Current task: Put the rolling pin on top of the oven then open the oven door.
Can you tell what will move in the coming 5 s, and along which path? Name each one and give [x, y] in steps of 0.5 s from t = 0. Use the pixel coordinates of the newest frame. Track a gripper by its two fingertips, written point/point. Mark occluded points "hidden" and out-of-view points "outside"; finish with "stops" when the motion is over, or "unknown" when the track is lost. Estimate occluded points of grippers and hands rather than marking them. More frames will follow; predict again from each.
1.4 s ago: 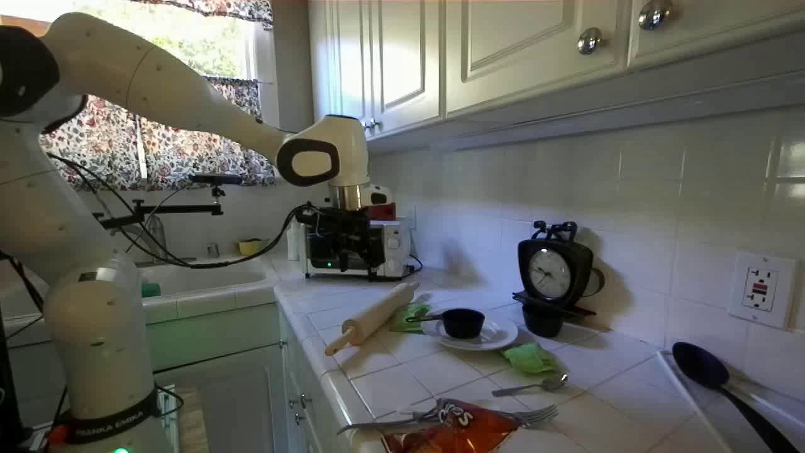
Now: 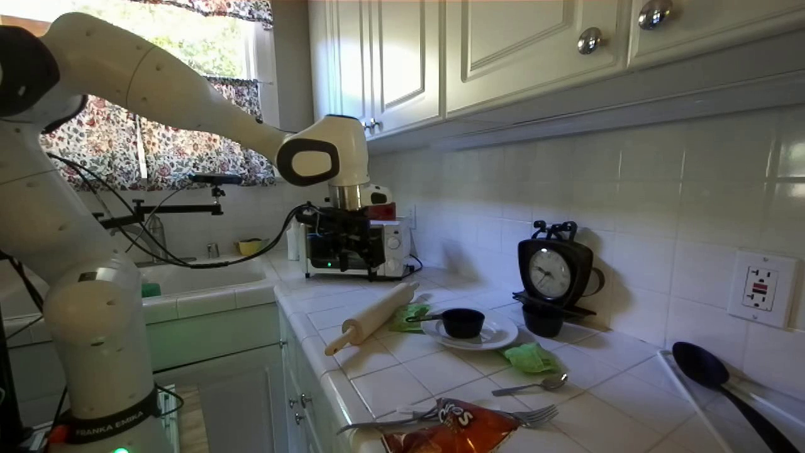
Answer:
wooden rolling pin: [376, 315] [376, 315] [376, 315] [376, 315] [377, 315] [376, 310] [371, 294] [365, 289] [363, 300] [362, 311] [361, 317]
gripper: [372, 281]/[346, 272] [393, 272]/[363, 271] [396, 290]/[366, 292] [391, 306]/[361, 306] [386, 316]/[365, 316] [385, 315]/[365, 314] [376, 288]/[356, 290] [372, 284]/[352, 286] [365, 302]/[346, 303] [362, 317]/[343, 316] [367, 318]/[349, 316]

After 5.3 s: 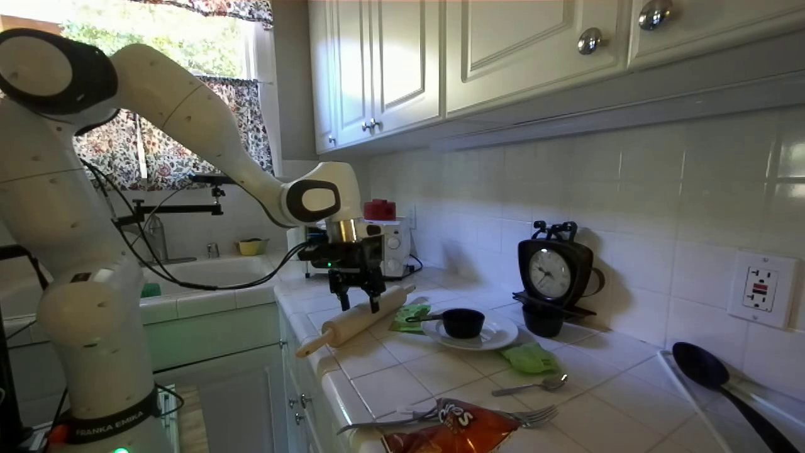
wooden rolling pin: [361, 317] [361, 317] [361, 317] [361, 317] [362, 317] [362, 317] [360, 306] [351, 288] [342, 279] [341, 276] [343, 258]
gripper: [375, 312]/[348, 310] [381, 313]/[354, 311] [382, 321]/[355, 319] [385, 314]/[359, 312] [388, 315]/[363, 313] [384, 319]/[367, 317] [382, 311]/[365, 310] [371, 288]/[353, 290] [361, 278]/[341, 281] [361, 280]/[341, 284] [357, 259]/[337, 265]

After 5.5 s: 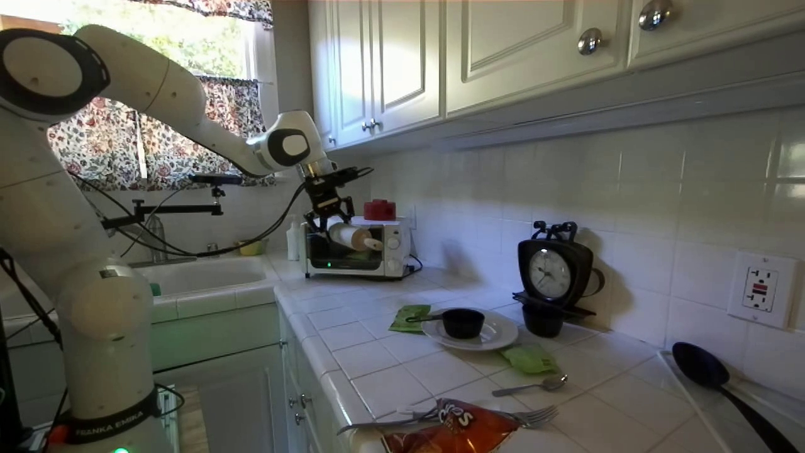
wooden rolling pin: [346, 235] [341, 225] [342, 229] [340, 229] [342, 218] [348, 214] [348, 216] [349, 211] stops
gripper: [349, 233]/[332, 242] [342, 226]/[327, 233] [341, 230]/[327, 237] [340, 230]/[328, 239] [340, 218]/[331, 228] [345, 213]/[338, 224] [346, 214]/[339, 225] [343, 209]/[337, 220] [344, 201]/[339, 212] stops

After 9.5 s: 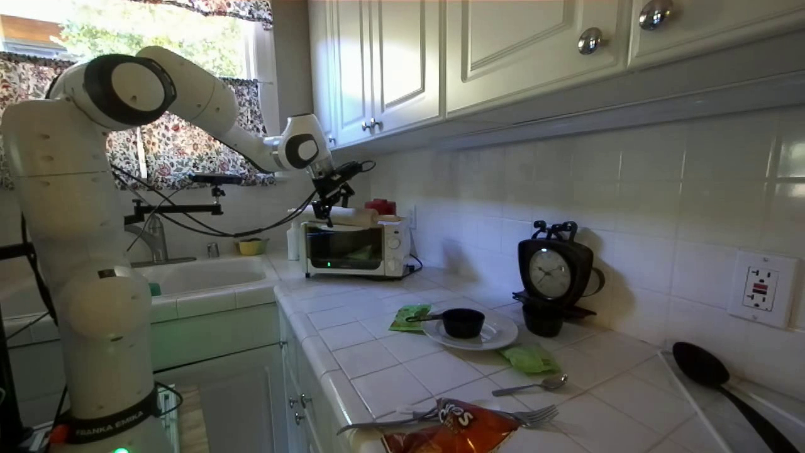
gripper: [349, 213]/[332, 226] [351, 214]/[341, 223] [353, 214]/[343, 222] [358, 212]/[349, 220] [362, 211]/[353, 220] [362, 211]/[353, 220] [362, 211]/[352, 220] [361, 208]/[351, 217] stops

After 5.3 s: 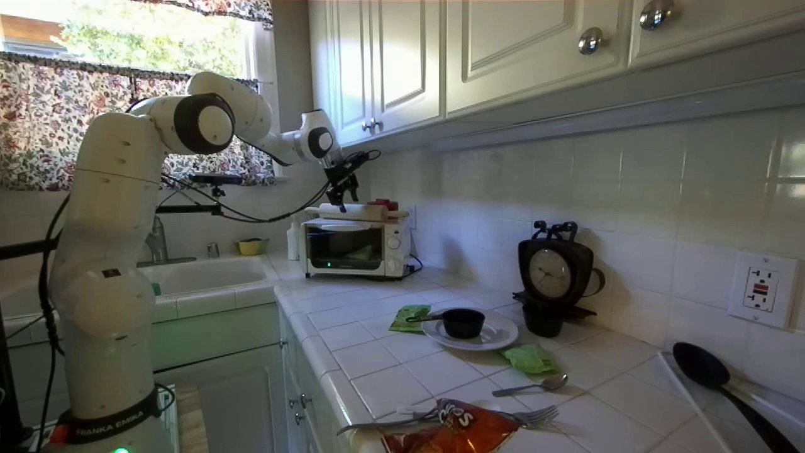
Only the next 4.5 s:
gripper: [356, 201]/[345, 211] [353, 197]/[343, 208] [349, 192]/[339, 203] [349, 181]/[339, 196] [355, 183]/[341, 199] [357, 205]/[340, 220] [347, 226]/[329, 240] [345, 228]/[329, 242] [343, 217]/[329, 233] [346, 217]/[333, 234]

